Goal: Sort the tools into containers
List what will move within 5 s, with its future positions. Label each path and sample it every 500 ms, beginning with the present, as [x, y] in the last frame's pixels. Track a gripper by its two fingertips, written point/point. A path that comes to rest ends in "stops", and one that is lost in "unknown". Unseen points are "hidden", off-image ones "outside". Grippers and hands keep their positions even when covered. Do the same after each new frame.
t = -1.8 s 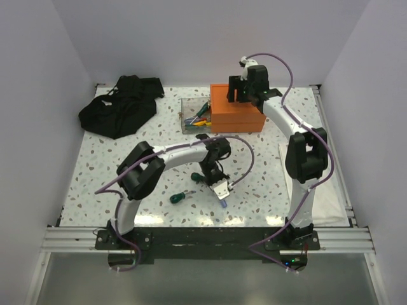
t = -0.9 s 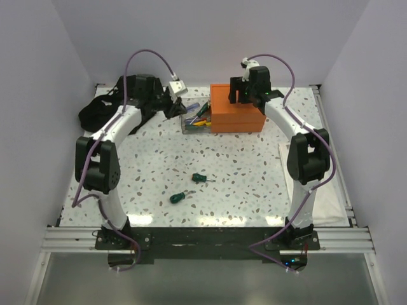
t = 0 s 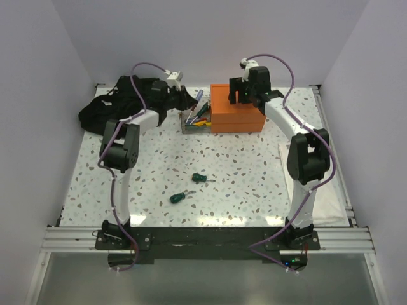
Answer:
blue-handled screwdriver: [195, 103] [190, 115] [190, 115] hidden hidden hidden hidden hidden hidden hidden hidden
clear plastic drawer: [196, 116] [196, 116] [196, 116] [219, 115] [226, 115] [226, 115] [226, 115] [226, 115] [226, 115] hidden hidden
clear plastic drawer: hidden hidden hidden hidden hidden hidden hidden hidden hidden [214, 105] [201, 105]
robot's left gripper: [195, 101]/[197, 102] [186, 99]/[188, 99] [175, 108]/[175, 108] [202, 112]/[202, 112] [201, 113]/[207, 113] [200, 98]/[207, 97] [204, 99]/[211, 98] [205, 108]/[211, 107] [204, 104]/[211, 103] [192, 104]/[199, 102] [172, 104]/[178, 103]
robot's right gripper: [230, 97]/[246, 95] [230, 98]/[246, 95] [239, 96]/[239, 96] stops

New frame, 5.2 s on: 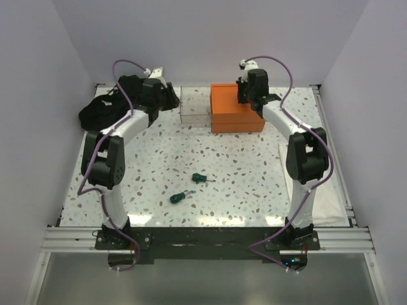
stubby green screwdriver with orange cap: [202, 178] [202, 178] [203, 177] [201, 158] [195, 115] [198, 98] [197, 104] stops
robot's left gripper: [171, 101]/[179, 100] [201, 127]/[203, 136] [198, 173]/[197, 183] [199, 170]/[199, 178] [189, 110]/[192, 116] [191, 101]/[197, 104] [188, 97]/[196, 106] [178, 161]/[182, 174] [179, 187]/[181, 203] [180, 184]/[181, 191] [192, 113]/[196, 120]

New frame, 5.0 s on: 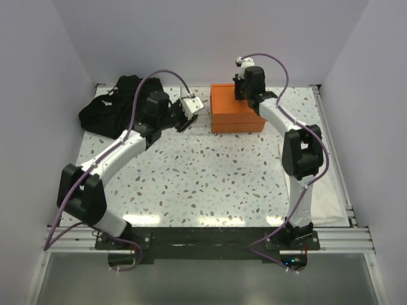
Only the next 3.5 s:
clear plastic drawer: [195, 105] [195, 105] [195, 105] [196, 105] [203, 105] hidden hidden hidden
robot's left gripper: [192, 113]/[196, 120] [198, 100]/[204, 108] [184, 86]/[189, 91] [172, 102]/[172, 102] [197, 110]/[197, 110] [211, 112]/[211, 112] [179, 100]/[190, 107] [163, 97]/[181, 106]
robot's right gripper: [235, 92]/[235, 92] [235, 92]/[236, 92] [236, 93]/[237, 93] [236, 93]/[237, 93] [236, 94]/[237, 94] [236, 94]/[237, 94] [237, 97]/[245, 96] [250, 100]/[273, 98]

